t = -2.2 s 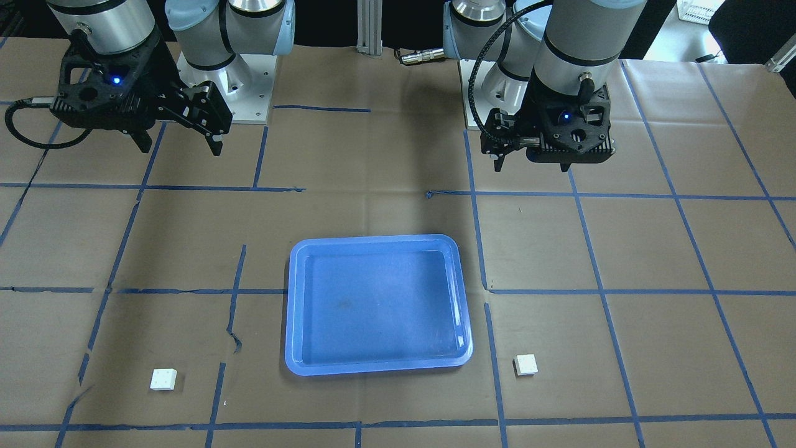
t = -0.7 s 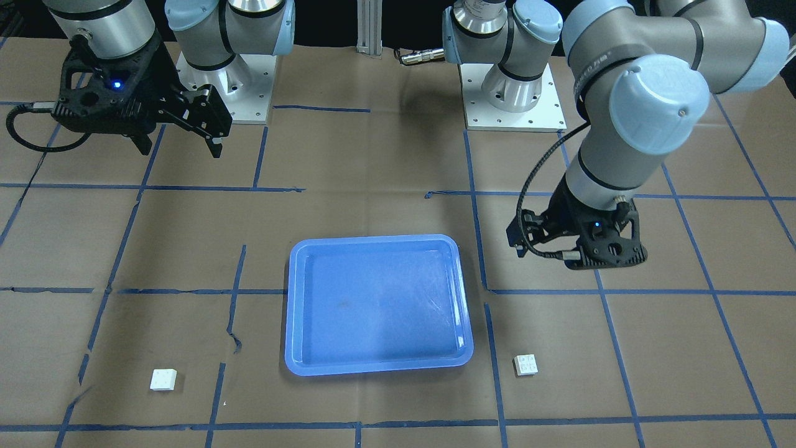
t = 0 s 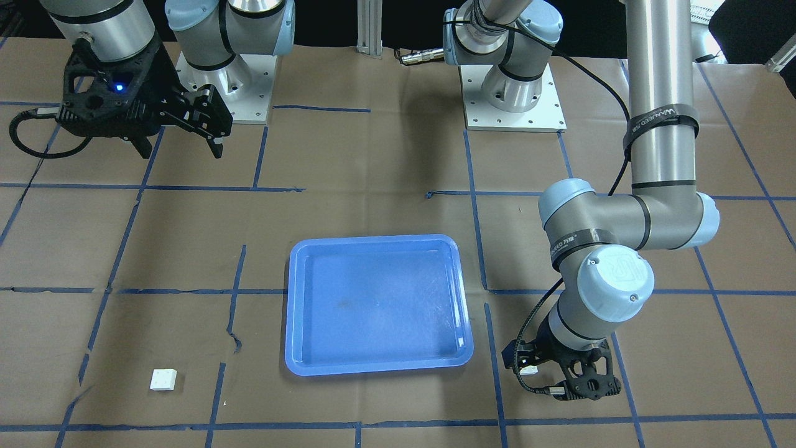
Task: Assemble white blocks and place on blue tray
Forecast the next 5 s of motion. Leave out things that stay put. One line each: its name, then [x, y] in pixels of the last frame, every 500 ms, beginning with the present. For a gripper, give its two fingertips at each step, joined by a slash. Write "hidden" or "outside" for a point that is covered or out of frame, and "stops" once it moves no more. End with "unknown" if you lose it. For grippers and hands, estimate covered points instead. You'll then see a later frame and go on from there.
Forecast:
white block: [525, 365] [528, 366] [530, 366] [515, 360] [447, 332] [406, 311] [395, 302] [391, 298] [388, 295] stops
white block: [163, 380] [163, 380] [163, 380] [163, 380] [163, 380] [163, 380] [163, 380] [163, 380] [163, 380] [168, 371] [175, 361]
robot's left gripper: [564, 361]/[516, 366] [549, 364]/[505, 369] [537, 367]/[514, 369] [534, 365]/[515, 363] [453, 342]/[438, 328] [400, 316]/[398, 299] [388, 303]/[388, 287] [387, 308]/[386, 281] [393, 303]/[391, 258] [446, 243]/[426, 197] [488, 201]/[437, 173]
robot's right gripper: [217, 155]/[153, 155] [210, 150]/[145, 169] [166, 166]/[112, 208] [97, 224]/[79, 285] [71, 294]/[57, 355] [102, 343]/[82, 401] [140, 357]/[123, 411] [162, 354]/[149, 403] [169, 357]/[158, 401] [167, 372]/[162, 392] [157, 369]/[151, 390]

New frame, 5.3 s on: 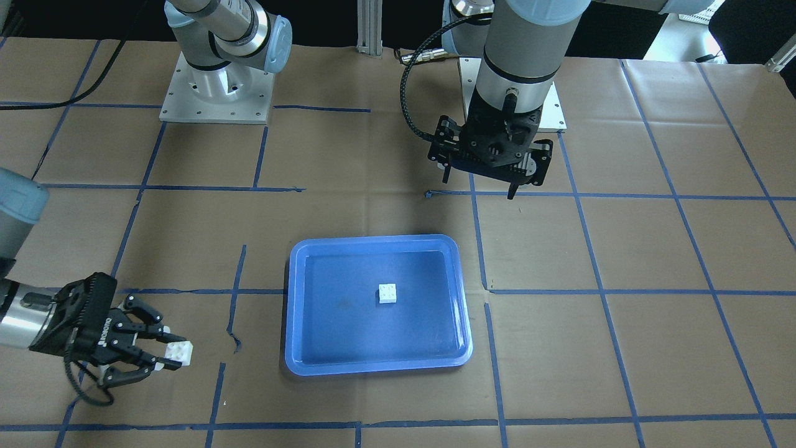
white block: [179, 353] [250, 327] [321, 301] [353, 292] [360, 295] [368, 295] stops
robot's left gripper: [509, 195]/[449, 180] [535, 183]/[471, 174] [541, 168]/[476, 159] [560, 163]/[495, 156] [567, 160]/[503, 155] [571, 167]/[506, 162] [573, 171]/[508, 166] [569, 168]/[504, 163] [566, 167]/[500, 161] [560, 164]/[497, 158] [558, 161]/[496, 156]
robot's right gripper: [182, 346]/[178, 366] [263, 294]/[262, 312] [337, 282]/[336, 298] [357, 284]/[356, 300] [363, 289]/[362, 304] [370, 288]/[370, 303] stops

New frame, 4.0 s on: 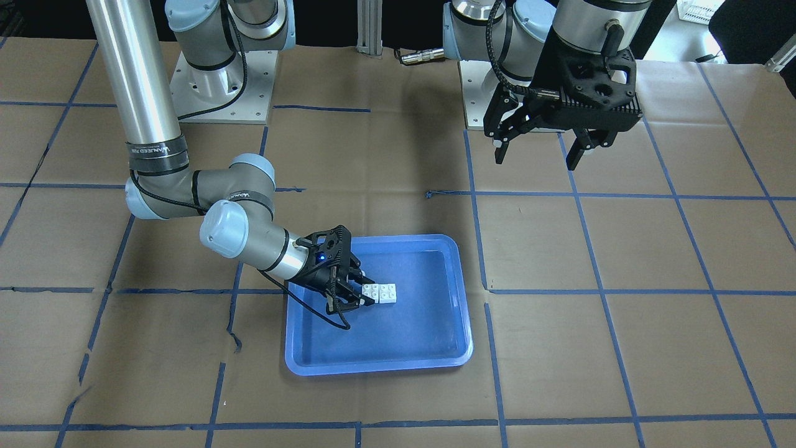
robot's right gripper: [373, 286]/[372, 301] [374, 285]/[374, 301] [374, 285]/[374, 301] [374, 284]/[374, 302] [374, 285]/[374, 302] [374, 280]/[373, 307] [371, 274]/[368, 316] [355, 283]/[344, 327] [323, 268]/[301, 311] [283, 244]/[239, 279] [238, 206]/[177, 222]

